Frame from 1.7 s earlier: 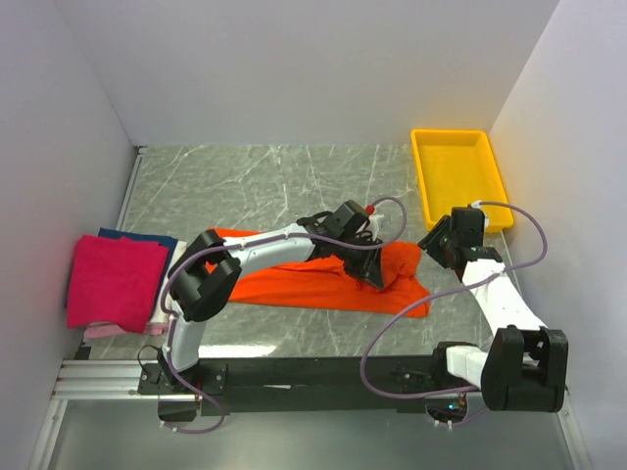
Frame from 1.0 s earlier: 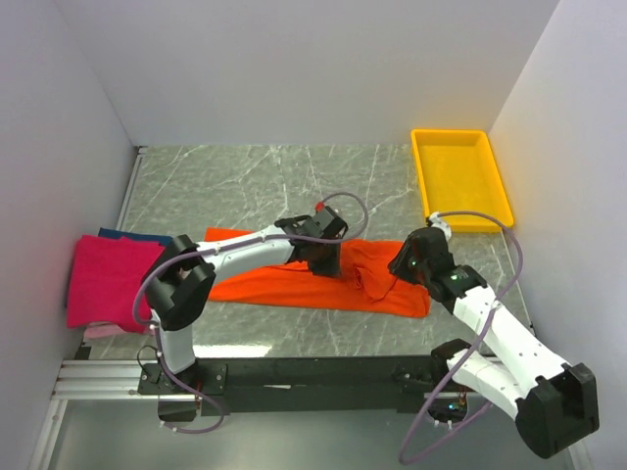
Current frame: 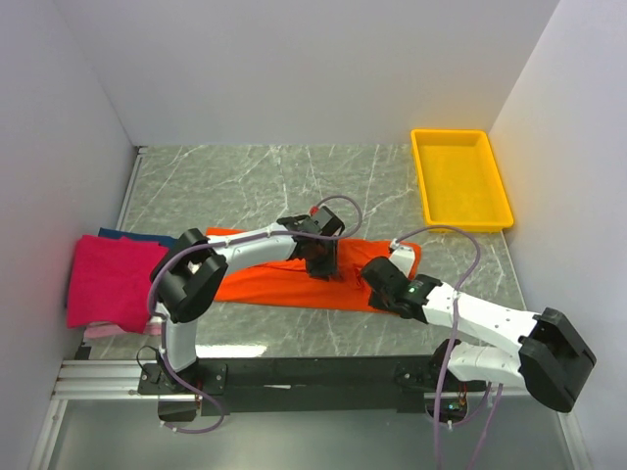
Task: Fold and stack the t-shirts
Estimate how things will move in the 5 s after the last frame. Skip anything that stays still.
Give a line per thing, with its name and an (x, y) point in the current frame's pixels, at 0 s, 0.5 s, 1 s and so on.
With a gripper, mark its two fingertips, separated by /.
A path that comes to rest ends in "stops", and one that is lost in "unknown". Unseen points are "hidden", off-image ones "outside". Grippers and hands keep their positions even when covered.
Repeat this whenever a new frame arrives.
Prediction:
robot's left gripper: (329, 280)/(338, 279) (345, 279)/(353, 278) (349, 288)/(359, 288) (352, 286)/(358, 286) (350, 286)/(350, 286) (339, 275)/(339, 275) (331, 279)/(331, 279) (323, 281)/(323, 281) (319, 282)/(325, 282) (308, 261)/(317, 261) (282, 249)/(287, 247)
robot's right gripper: (374, 298)/(378, 298) (386, 282)/(386, 282) (394, 277)/(394, 277) (393, 276)/(393, 276) (395, 278)/(395, 278) (393, 281)/(393, 281) (379, 293)/(379, 293) (371, 298)/(371, 298) (373, 283)/(384, 289) (405, 270)/(416, 277) (405, 253)/(414, 259)

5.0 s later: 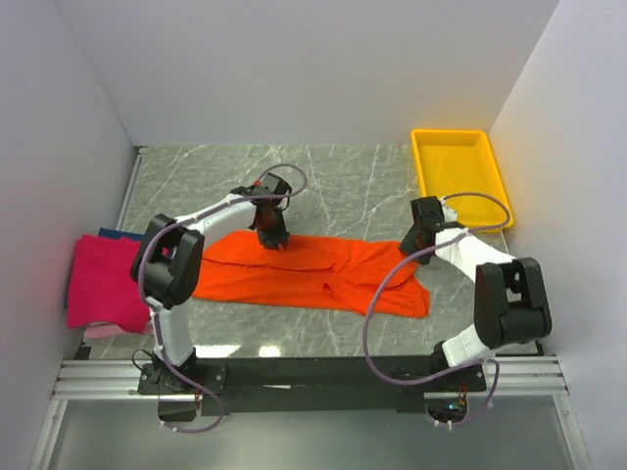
orange t-shirt: (312, 273) (307, 268) (299, 271) (297, 271) (304, 273) (316, 266) (319, 264) (319, 264) (317, 272) stops
robot's left gripper: (280, 249)/(285, 248) (263, 250)/(268, 248) (250, 258)/(260, 252) (243, 273)/(257, 271) (252, 298)/(258, 297) (316, 304)/(331, 299) (293, 266)/(305, 264) (266, 289)/(275, 291) (281, 311)/(290, 310) (314, 325)/(327, 321) (289, 223)/(302, 215)
robot's right gripper: (405, 252)/(414, 258) (402, 239)/(411, 244) (397, 193)/(408, 199) (372, 249)/(384, 255) (369, 251)/(380, 257) (360, 191)/(372, 195) (366, 164)/(383, 171) (362, 211)/(377, 217) (341, 202)/(357, 205) (309, 206)/(327, 205) (334, 154)/(353, 159)

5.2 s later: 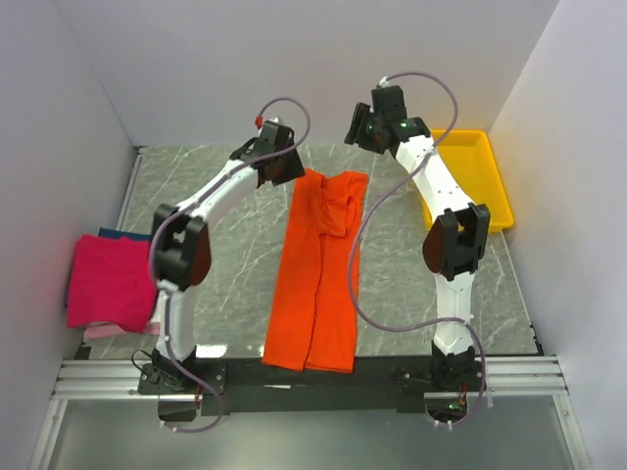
robot's left gripper: (290, 180)/(303, 175) (286, 179)/(304, 175) (299, 179)/(308, 177) (296, 176)/(296, 176) (289, 175)/(291, 174) stops
robot's right gripper: (345, 142)/(362, 147) (343, 180)/(359, 184) (354, 187)/(369, 191) (358, 189)/(360, 190) (354, 183)/(366, 188) (347, 155)/(356, 157) (343, 195)/(352, 197) (339, 192)/(347, 193) (338, 193)/(342, 194) (346, 202)/(346, 202) (350, 186)/(350, 186)

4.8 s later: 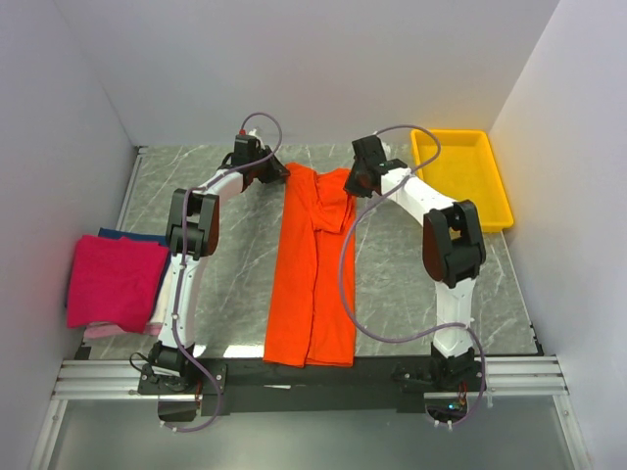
robot's left gripper: (287, 175)/(289, 174) (287, 175)/(289, 174) (287, 175)/(289, 174) (286, 175)/(293, 171) (266, 169)/(275, 162) (260, 169)/(269, 161) stops
robot's right gripper: (348, 192)/(348, 192) (354, 191)/(354, 191) (364, 195)/(364, 195) (361, 198)/(370, 203) (359, 201)/(365, 204) (344, 216)/(350, 218) (339, 225)/(342, 226) (336, 228)/(336, 228) (333, 233)/(333, 233) (338, 214)/(338, 214) (349, 203)/(349, 203)

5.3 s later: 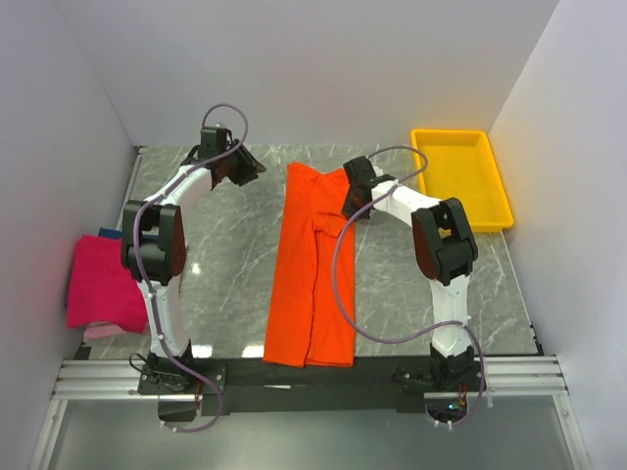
orange t-shirt: (315, 265) (315, 265) (315, 265) (315, 265) (315, 265) (317, 266) (320, 269) (321, 256) (320, 242) (320, 236) (320, 233)
robot's left gripper: (259, 176)/(265, 170) (245, 204)/(256, 195) (251, 296)/(263, 291) (251, 337)/(264, 332) (253, 356)/(267, 351) (264, 359)/(270, 357) (281, 365)/(281, 365) (297, 310)/(297, 310) (302, 268)/(302, 268) (300, 236)/(300, 236) (294, 230)/(294, 230)
robot's right gripper: (348, 218)/(348, 218) (348, 192)/(360, 196) (354, 303)/(366, 307) (349, 350)/(361, 354) (342, 359)/(352, 363) (345, 365)/(346, 365) (351, 372)/(351, 372) (353, 316)/(353, 316) (346, 275)/(346, 275) (347, 247)/(347, 247) (347, 241)/(347, 241)

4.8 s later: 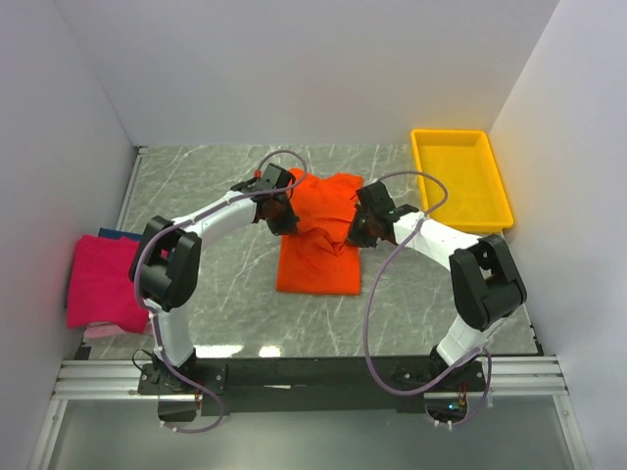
robot's left gripper: (297, 232)/(297, 232) (292, 228)/(292, 228) (281, 232)/(294, 224) (292, 230)/(292, 230) (300, 278)/(300, 278) (308, 244)/(308, 244) (304, 231)/(304, 231) (289, 228)/(289, 228) (288, 226)/(288, 226) (294, 232)/(294, 232) (286, 285)/(286, 285)
robot's right gripper: (347, 242)/(347, 242) (347, 242)/(347, 242) (351, 230)/(361, 235) (331, 244)/(331, 244) (326, 225)/(326, 225) (333, 209)/(333, 209) (332, 233)/(332, 233) (339, 232)/(339, 232) (356, 230)/(356, 230) (332, 251)/(332, 251) (337, 290)/(337, 290)

